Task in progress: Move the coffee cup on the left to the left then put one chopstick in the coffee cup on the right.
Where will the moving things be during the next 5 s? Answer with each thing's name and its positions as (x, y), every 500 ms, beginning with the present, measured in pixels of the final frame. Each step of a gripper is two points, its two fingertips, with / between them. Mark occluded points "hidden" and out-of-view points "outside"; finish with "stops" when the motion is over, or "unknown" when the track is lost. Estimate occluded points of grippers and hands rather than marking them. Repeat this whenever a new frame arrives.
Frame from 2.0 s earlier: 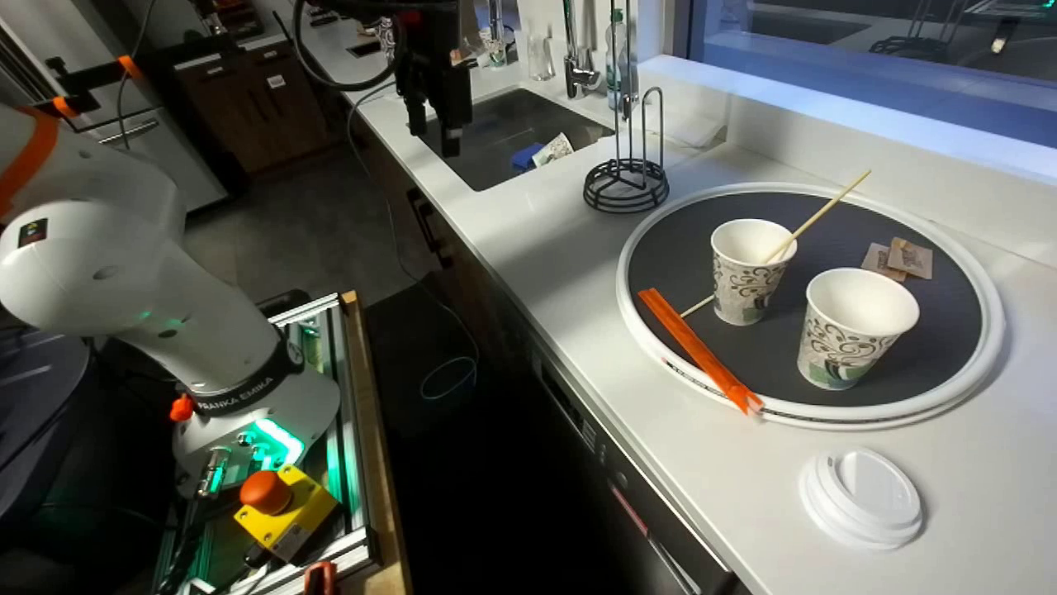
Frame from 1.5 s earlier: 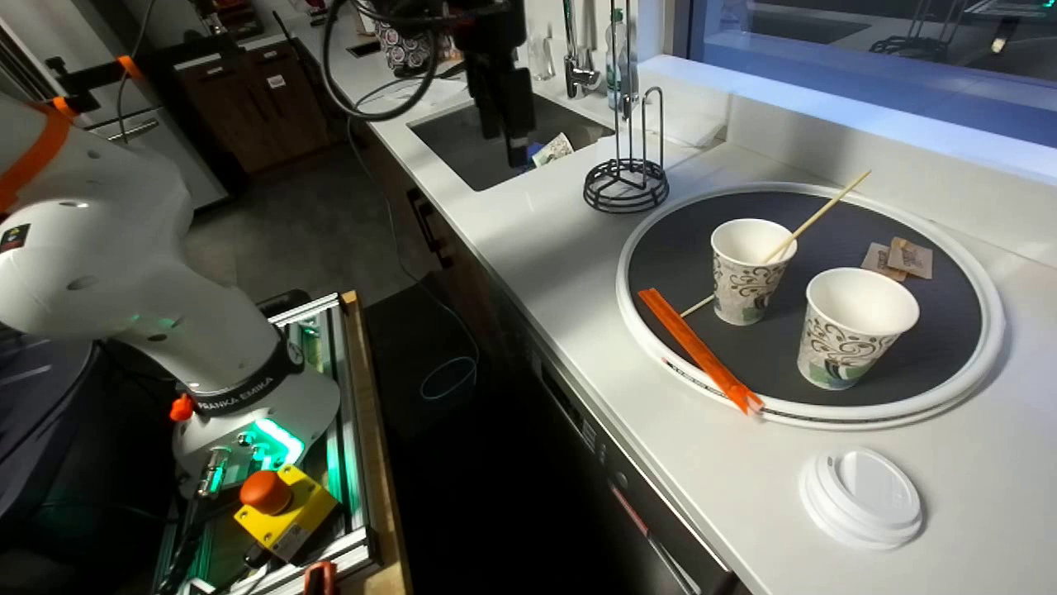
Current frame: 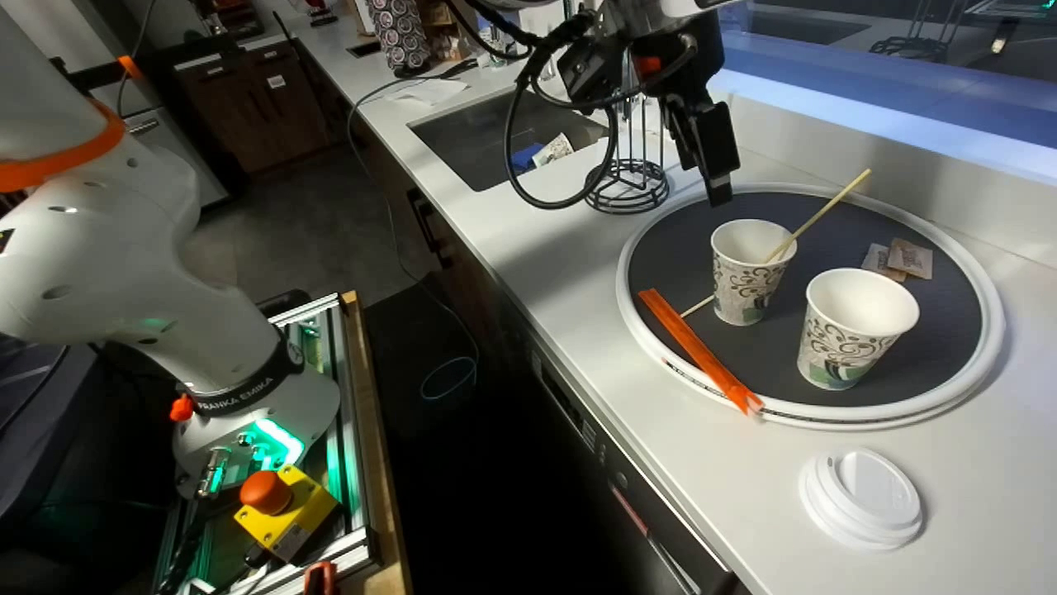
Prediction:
patterned paper coffee cup: (750, 269) (750, 269) (750, 269) (754, 267) (769, 250) (771, 209) (749, 195) (742, 200) (737, 208) stops
wooden chopstick: (801, 231) (801, 231) (801, 231) (803, 224) (806, 203) (804, 164) (772, 149) (760, 154) (750, 162) stops
gripper: (722, 203)/(694, 170) (743, 231)/(720, 192) (757, 235)/(734, 204) (754, 225)/(748, 218) (764, 209)/(763, 207) (761, 165)/(760, 164) (733, 155)/(731, 154) (724, 169)/(716, 166) (732, 146)/(697, 135) (762, 127)/(713, 107) (757, 218)/(716, 181)

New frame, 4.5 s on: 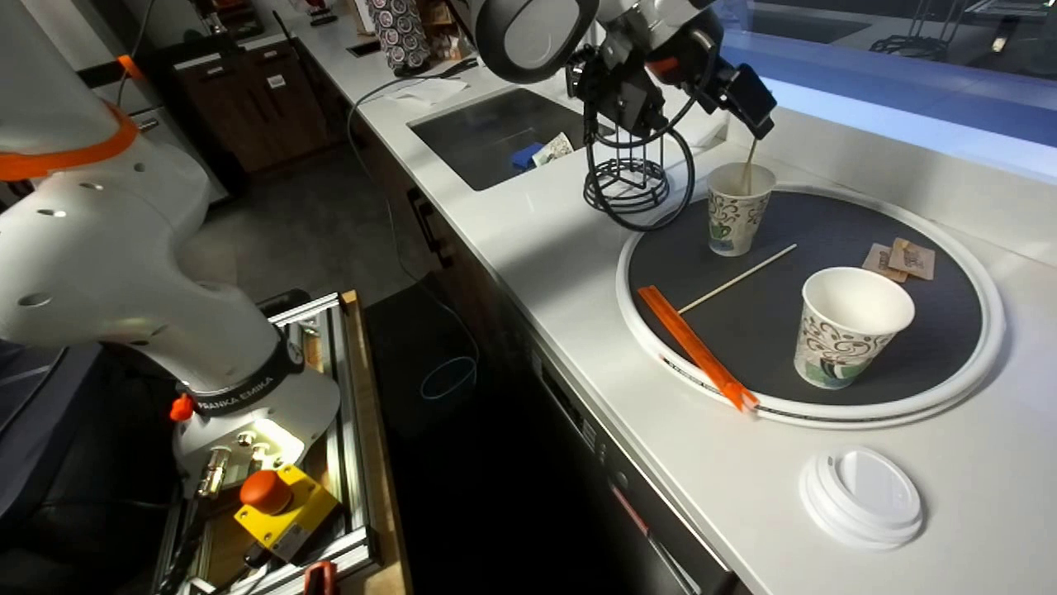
wooden chopstick: (738, 279) (738, 279) (738, 279) (738, 279) (740, 280) (745, 282) (748, 284) (746, 283) (741, 278) (753, 265) (771, 251)
gripper: (764, 133)/(716, 112) (756, 220)/(715, 183) (749, 258)/(701, 224) (756, 277)/(707, 246) (752, 295)/(706, 263) (740, 300)/(715, 281) (732, 293)/(729, 291) (727, 291)/(724, 289) (727, 285)/(725, 282) (712, 270)/(710, 267) (729, 241)/(727, 238)

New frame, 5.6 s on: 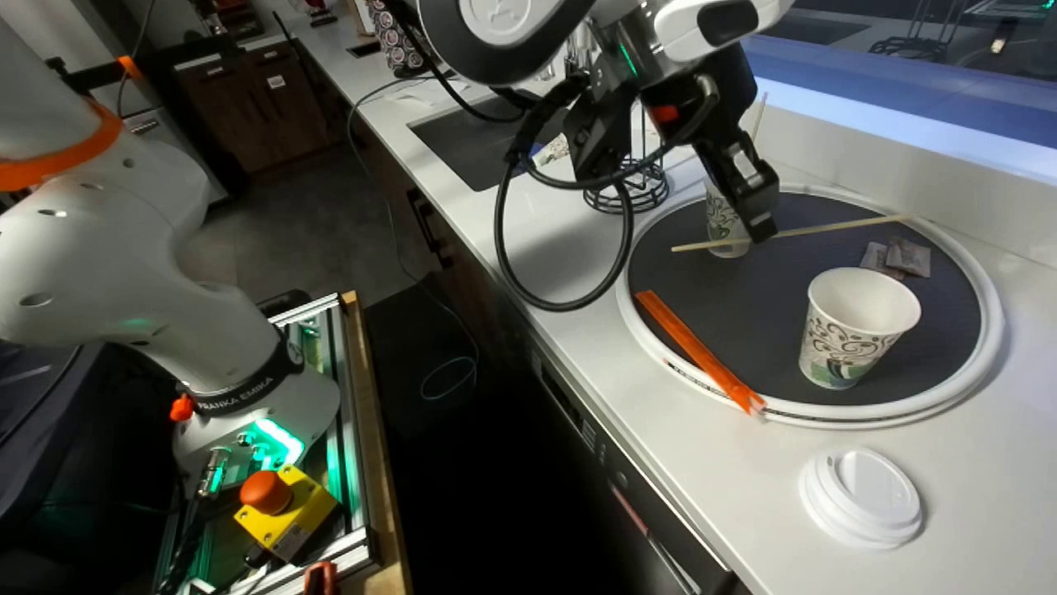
wooden chopstick: (793, 233) (762, 209) (772, 224) (792, 243) (813, 266) (830, 283) (846, 297) (860, 312) (875, 327) stops
gripper: (766, 237)/(763, 234) (743, 212)/(739, 210) (765, 224)/(759, 224) (793, 242)/(786, 243) (813, 265)/(805, 265) (844, 283)/(836, 283) (849, 303)/(841, 304) (867, 308)/(850, 308) (936, 273)/(837, 281) (923, 224)/(799, 227) (860, 204)/(763, 189)

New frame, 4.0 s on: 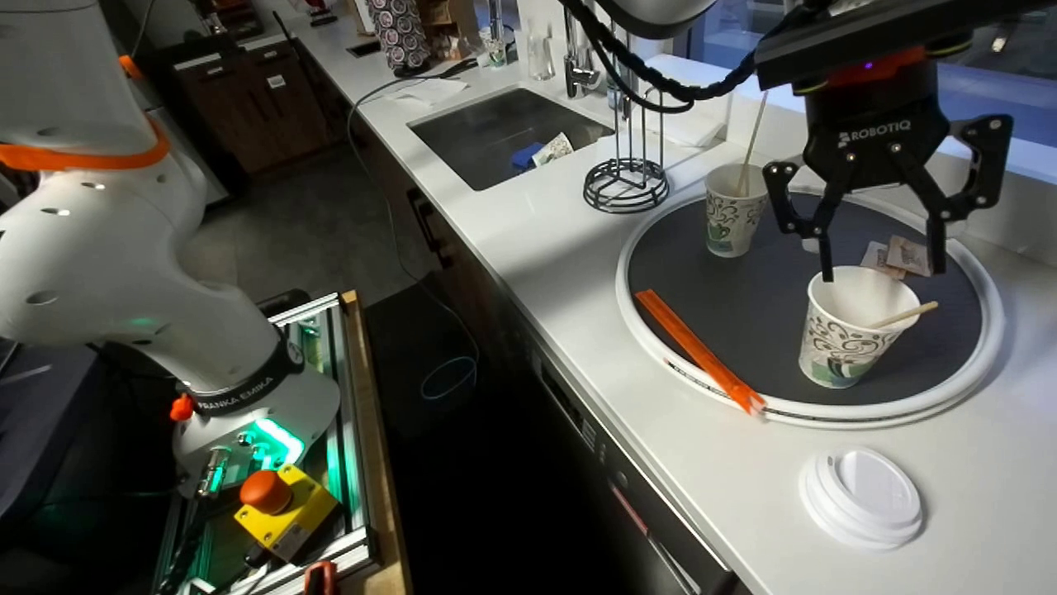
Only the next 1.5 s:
gripper: (936, 273)/(837, 281) (923, 224)/(799, 227) (860, 204)/(763, 189) (770, 229)/(718, 192)

